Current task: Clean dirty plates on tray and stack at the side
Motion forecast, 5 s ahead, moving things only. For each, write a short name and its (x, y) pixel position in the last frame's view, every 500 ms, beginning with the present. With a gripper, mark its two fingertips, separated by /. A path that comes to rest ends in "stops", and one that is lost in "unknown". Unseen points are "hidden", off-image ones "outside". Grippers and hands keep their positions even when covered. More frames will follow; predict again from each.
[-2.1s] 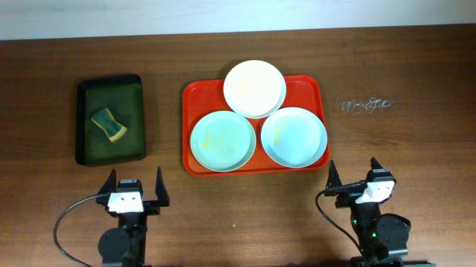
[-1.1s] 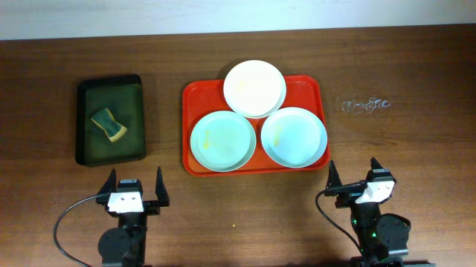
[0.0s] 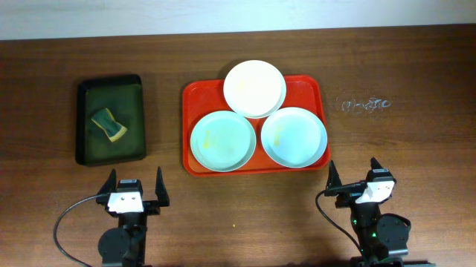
robot's left gripper: (116, 171)/(158, 169) (116, 171)/(158, 169) (116, 171)/(158, 169) (118, 169)/(159, 167) (105, 133)/(159, 146) (68, 78)/(109, 65) (88, 116)/(114, 98) (97, 122)/(114, 111) (97, 129)/(114, 118) (103, 126)/(110, 122) (111, 130)/(117, 126)

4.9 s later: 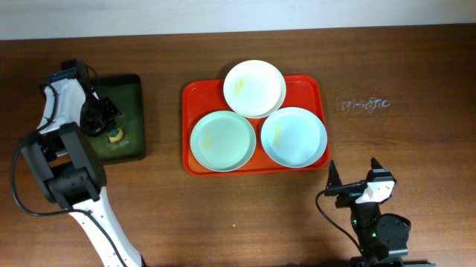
green and yellow sponge: (114, 133) (111, 131) (106, 125) (105, 113) (102, 116) (185, 116) (207, 134) (211, 138) stops
robot's left gripper: (115, 130)/(115, 130) (114, 133)/(115, 133) (96, 125)/(111, 116) (99, 102)/(99, 102) (97, 106)/(97, 106) (188, 108)/(188, 108) (213, 128)/(213, 128) stops
robot's right gripper: (333, 162)/(372, 160) (333, 162)/(372, 160) (333, 162)/(372, 160) (333, 162)/(372, 160) (333, 162)/(372, 160) (333, 162)/(372, 160) (336, 157)/(375, 154) (358, 136)/(407, 131) (240, 120)/(265, 118) (248, 127)/(258, 124) (250, 132)/(251, 132)

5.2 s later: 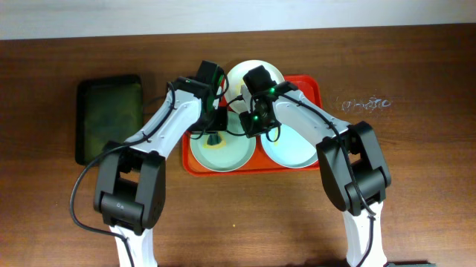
green and yellow sponge: (214, 140) (216, 143) (217, 146) (218, 145) (207, 136) (161, 124) (118, 125) (118, 125) (118, 125) (121, 124) (132, 123)
pale green plate: (223, 141) (223, 141) (223, 141) (220, 141) (219, 141) (223, 118) (227, 95) (249, 113) (335, 100) (359, 93) (359, 93)
robot's left gripper: (217, 131)/(217, 131) (216, 139)/(216, 139) (216, 136)/(216, 136) (208, 122)/(208, 122) (194, 136)/(194, 136) (147, 106)/(147, 106) (109, 116)/(109, 116) (110, 115)/(110, 115) (110, 115)/(110, 115) (111, 116)/(111, 116) (136, 111)/(136, 111)
robot's right gripper: (250, 132)/(250, 132) (250, 132)/(250, 132) (250, 132)/(250, 132) (247, 133)/(247, 133) (247, 133)/(247, 133) (253, 111)/(253, 111) (236, 67)/(237, 67) (272, 87)/(273, 87) (374, 103)/(374, 103) (377, 95)/(396, 106) (275, 78)/(298, 76)

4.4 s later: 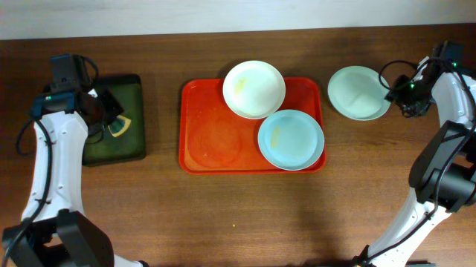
green and yellow sponge: (118, 125) (130, 123) (142, 122) (164, 124) (188, 127) (213, 130) (206, 134) (192, 126) (164, 118) (138, 116) (112, 115)
white plate: (254, 89) (252, 90) (250, 90) (241, 100) (231, 113) (220, 125) (219, 125) (220, 125) (245, 115) (286, 97) (326, 79)
robot's left gripper: (110, 115)/(110, 115) (130, 111)/(130, 111) (138, 111)/(138, 111) (140, 110)/(140, 110) (203, 116)/(203, 116) (204, 121)/(204, 121) (208, 109)/(208, 109) (190, 126)/(190, 126) (113, 101)/(113, 101) (97, 105)/(97, 105) (101, 103)/(101, 103)
robot's right gripper: (385, 97)/(400, 106) (293, 72)/(315, 74) (274, 92)/(287, 90) (250, 119)/(250, 119) (249, 119)/(250, 119) (248, 118)/(248, 118) (247, 118)/(247, 118) (247, 119)/(247, 119) (252, 70)/(252, 70) (236, 66)/(236, 66) (364, 87)/(364, 87)

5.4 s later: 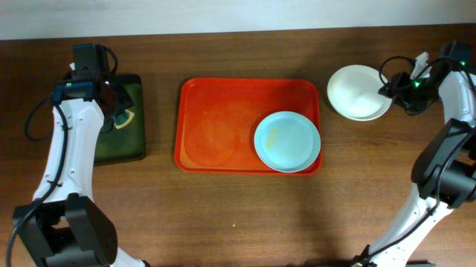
green and yellow sponge: (123, 118) (123, 118) (123, 119) (123, 119) (125, 118) (128, 118) (145, 116) (163, 114) (198, 123) (227, 135) (223, 131)
light blue plate: (287, 142) (287, 142) (287, 142) (284, 141) (281, 140) (282, 139) (271, 138) (259, 137) (248, 135) (240, 133) (237, 132)
robot's left gripper: (114, 107)/(114, 107) (114, 107)/(114, 107) (115, 108)/(115, 108) (115, 108)/(115, 108) (115, 108)/(115, 108) (120, 107)/(120, 107) (120, 107)/(120, 107) (129, 103)/(129, 103) (206, 116)/(206, 116) (237, 125)/(237, 125) (225, 103)/(225, 103)
robot's right gripper: (378, 91)/(392, 100) (328, 96)/(357, 104) (313, 140)/(325, 142) (315, 146)/(323, 148) (291, 141)/(299, 142) (299, 126)/(315, 127) (301, 141)/(313, 141) (287, 137)/(302, 138) (271, 132)/(274, 133) (269, 132)/(271, 132) (266, 135)/(268, 135)

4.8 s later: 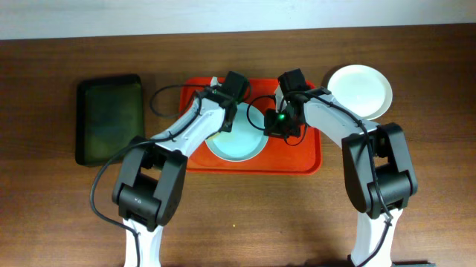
green and yellow sponge: (214, 131) (237, 131) (216, 131) (218, 131) (199, 127) (151, 123) (118, 121) (114, 122) (114, 122) (116, 121) (118, 120)
light blue plate: (237, 132) (237, 133) (235, 131) (234, 133) (235, 136) (251, 116) (270, 84) (307, 70) (359, 66) (360, 80) (360, 91)
robot's left gripper: (208, 120)/(208, 120) (237, 119)/(237, 119) (210, 123)/(210, 123) (219, 122)/(219, 122) (204, 132)/(204, 132) (143, 105)/(143, 105) (105, 112)/(105, 112) stops
robot's right gripper: (266, 135)/(268, 135) (266, 135)/(268, 135) (265, 135)/(267, 135) (264, 137)/(265, 137) (263, 138)/(263, 138) (278, 113)/(278, 113) (279, 56)/(280, 56) (285, 76)/(285, 75) (390, 76)/(390, 76) (379, 81)/(405, 94) (390, 76)/(428, 86)

